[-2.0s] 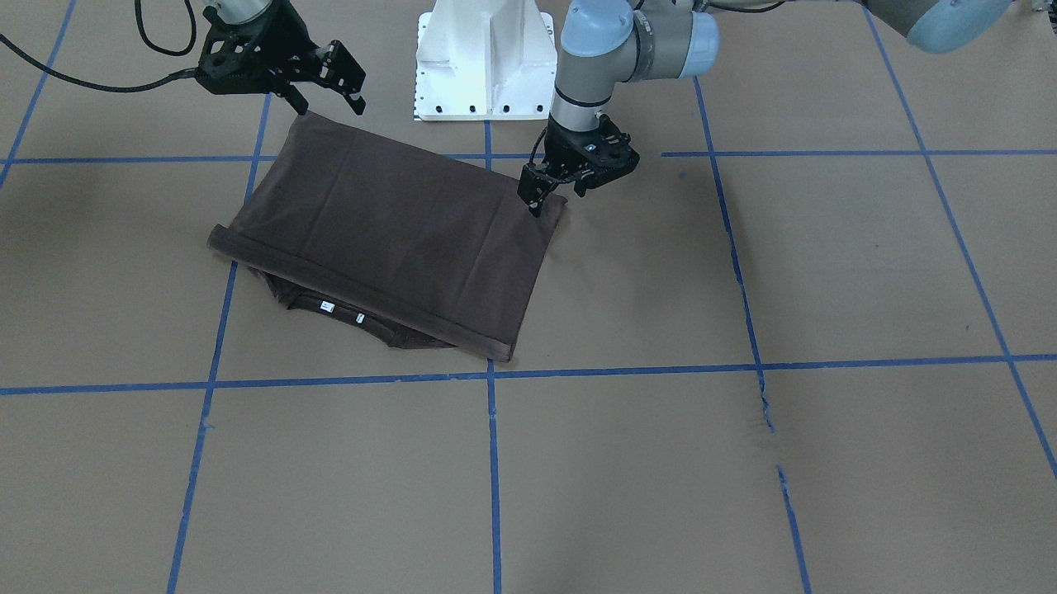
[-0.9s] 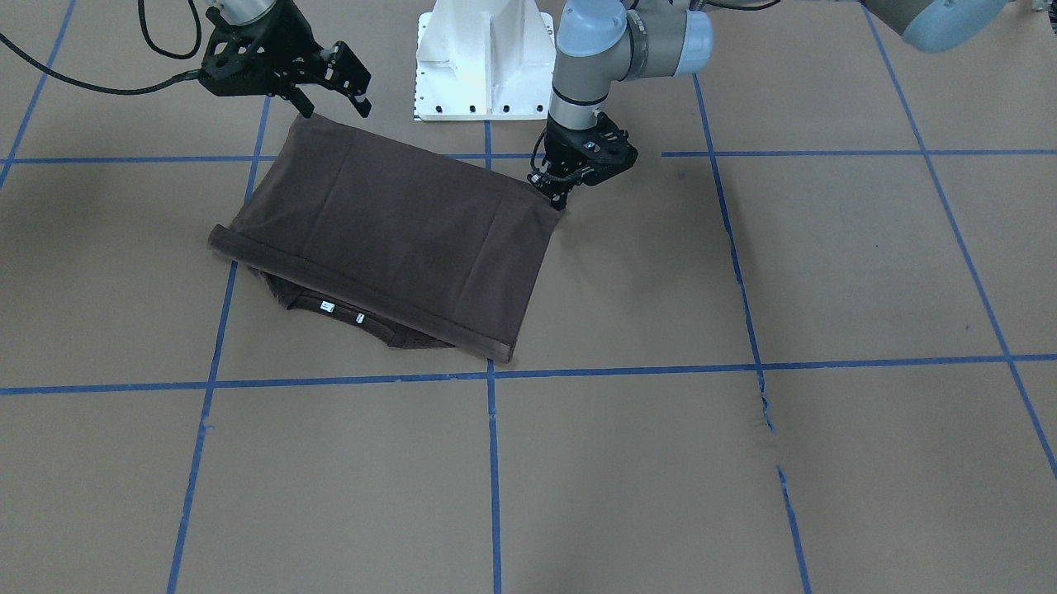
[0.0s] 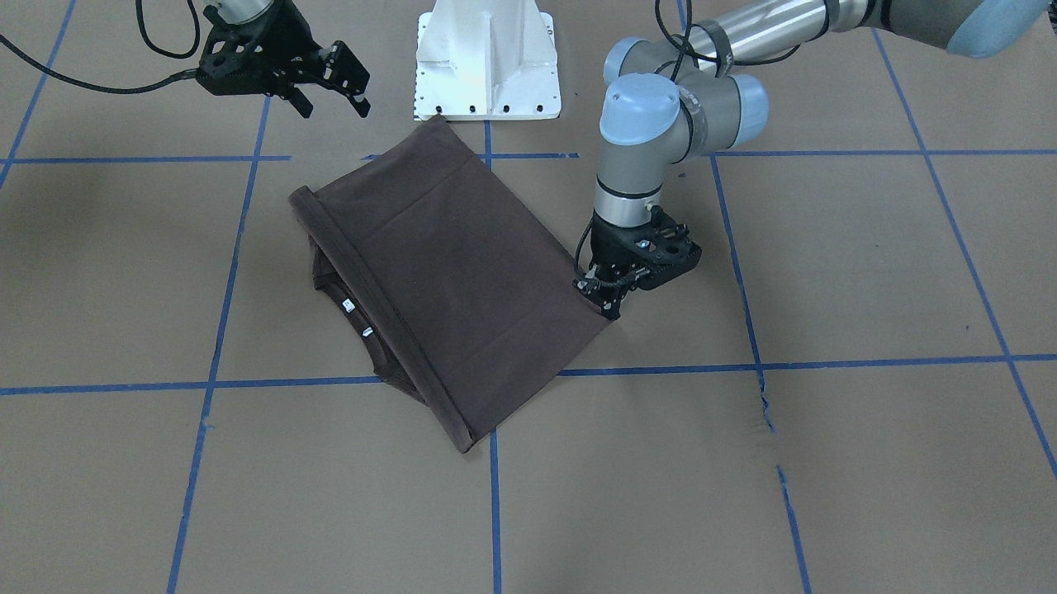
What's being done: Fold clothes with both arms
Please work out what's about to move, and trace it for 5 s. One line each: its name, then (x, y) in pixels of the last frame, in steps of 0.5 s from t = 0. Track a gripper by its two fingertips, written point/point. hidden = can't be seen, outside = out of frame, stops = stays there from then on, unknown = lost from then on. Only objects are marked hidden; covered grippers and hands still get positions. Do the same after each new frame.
dark brown T-shirt: (446, 279) (462, 304) (478, 329) (492, 351) stops
robot's left gripper: (610, 318)/(610, 319) (622, 418)/(622, 418) (601, 480)/(600, 480) (628, 491)/(591, 498) (647, 451)/(580, 462) (666, 385)/(595, 396) (681, 346)/(613, 354) (684, 334)/(617, 341) stops
robot's right gripper: (365, 114)/(313, 115) (367, 115)/(314, 117) (376, 118)/(322, 120) (386, 135)/(333, 137) (391, 183)/(336, 184) (401, 196)/(343, 196) (428, 206)/(371, 203) (438, 222)/(383, 216) (430, 220)/(377, 214) (420, 221)/(366, 216) (408, 225)/(354, 219)

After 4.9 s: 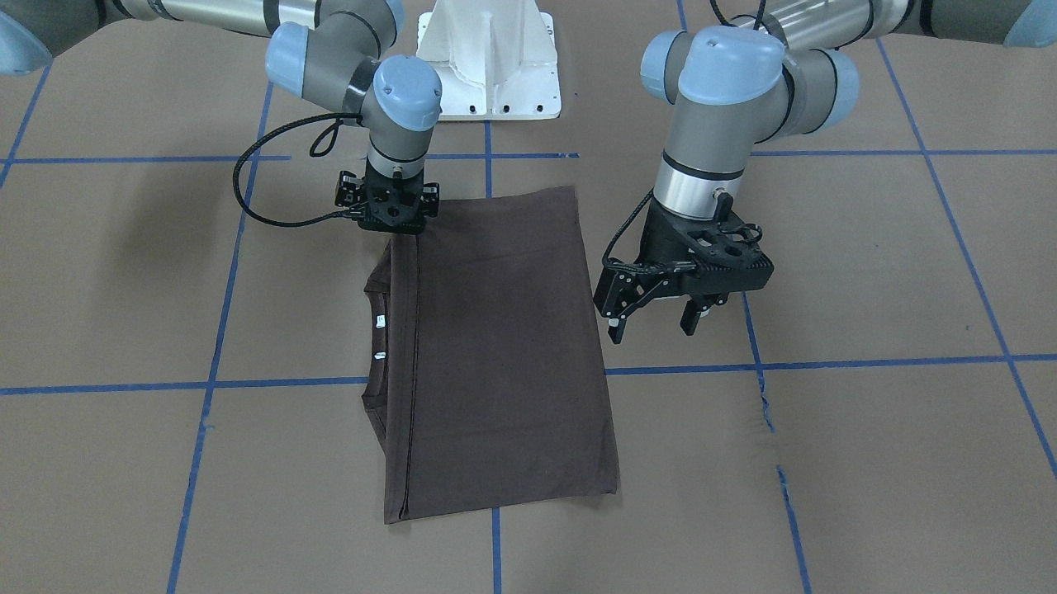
robot's left gripper: (683, 334)/(616, 340) (680, 334)/(614, 340) (678, 332)/(612, 338) (642, 293)/(583, 298) (605, 224)/(557, 236) (592, 202)/(551, 218) (586, 192)/(547, 208) (578, 192)/(548, 205) (562, 200)/(561, 200) stops
robot's right gripper: (411, 223)/(357, 218) (381, 235)/(326, 230) (330, 233)/(270, 231) (369, 236)/(306, 241) (395, 225)/(333, 236) (398, 220)/(336, 232) (399, 218)/(336, 230) (397, 218)/(334, 230) (395, 218)/(332, 230) (398, 217)/(337, 222) (413, 210)/(361, 195)

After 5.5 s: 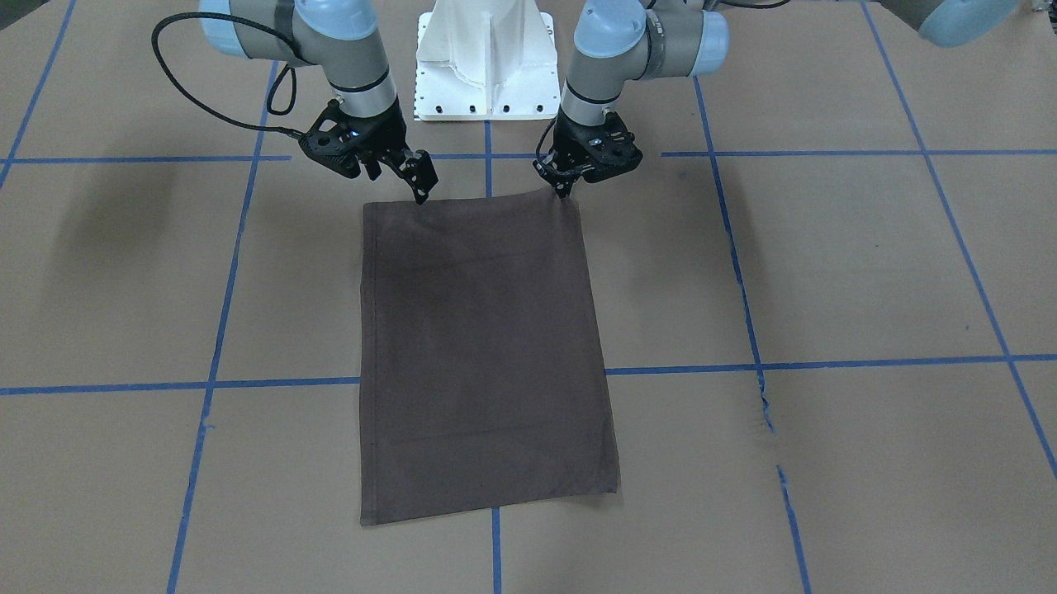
dark brown T-shirt: (482, 355) (482, 355) (482, 355) (482, 355) (482, 355) (482, 355) (482, 355) (482, 354) (480, 352) (479, 349) (480, 333)
robot's right gripper: (422, 201)/(379, 179) (422, 211)/(382, 187) (419, 222)/(380, 196) (418, 222)/(378, 196) (416, 222)/(377, 196) (415, 222)/(379, 199) (414, 221)/(382, 200) (415, 221)/(383, 200) (413, 220)/(391, 206) (407, 216)/(405, 215) (413, 209)/(411, 208)

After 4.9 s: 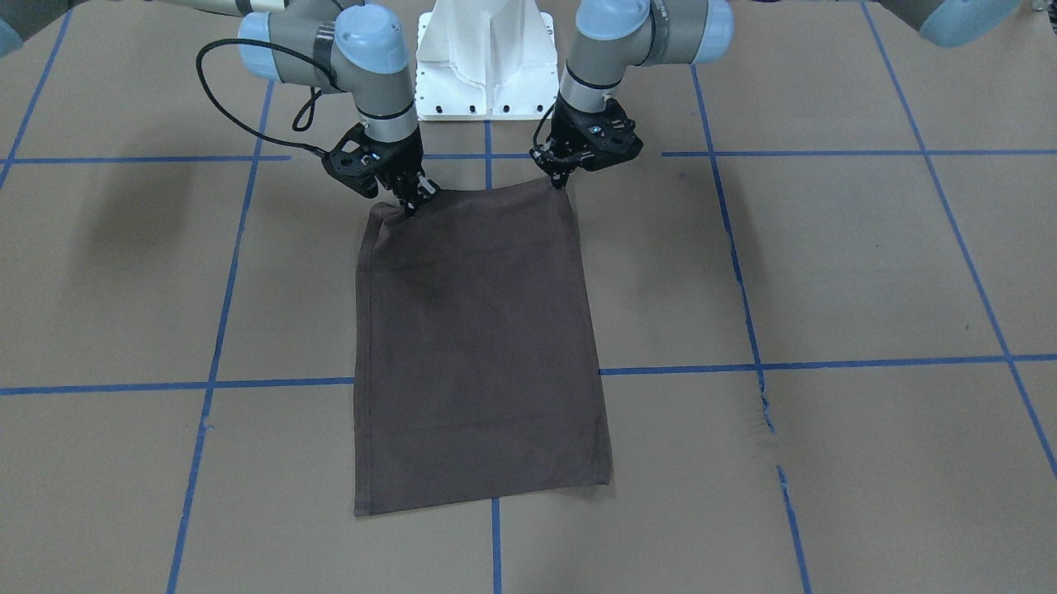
dark brown T-shirt: (477, 346) (490, 290) (497, 264) (500, 290) (503, 315) (505, 329) (507, 338) stops
robot's left gripper: (557, 186)/(557, 186) (556, 130)/(555, 130) (555, 106)/(554, 107) (581, 149)/(580, 149) (587, 222)/(586, 222) (600, 306)/(599, 306) (698, 435)/(669, 446) (762, 438)/(700, 453) (937, 366)/(864, 363) outside outside
robot's right gripper: (411, 213)/(409, 212) (412, 174)/(410, 173) (422, 146)/(420, 145) (418, 212)/(416, 211) (430, 279)/(428, 279) (443, 332)/(441, 331) (435, 442)/(397, 421) (376, 470)/(315, 446) (98, 429)/(25, 423) outside outside

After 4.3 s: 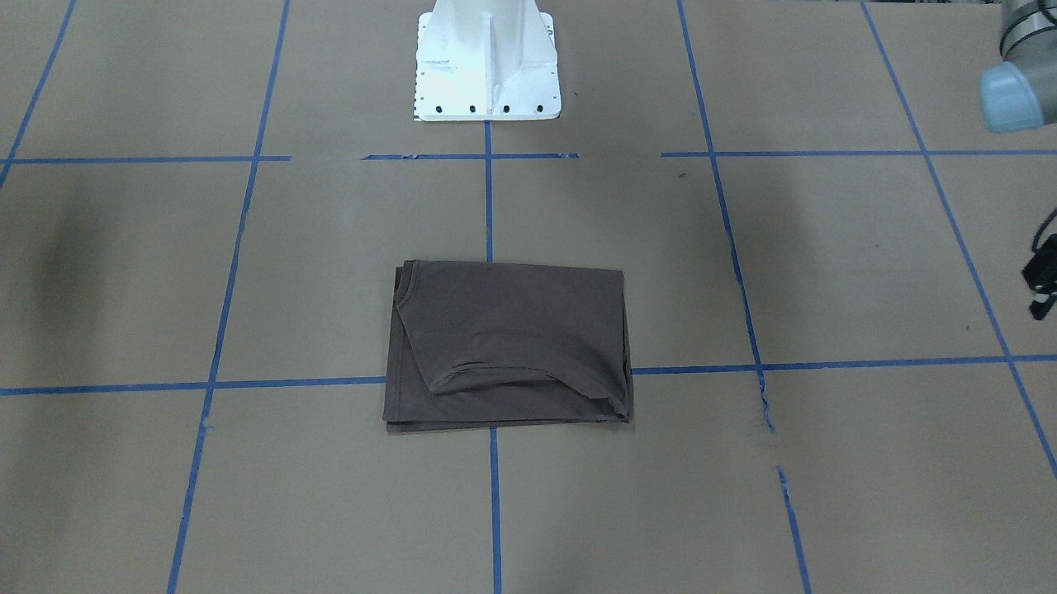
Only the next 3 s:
robot's left gripper: outside/(1032, 318) outside outside outside outside stops

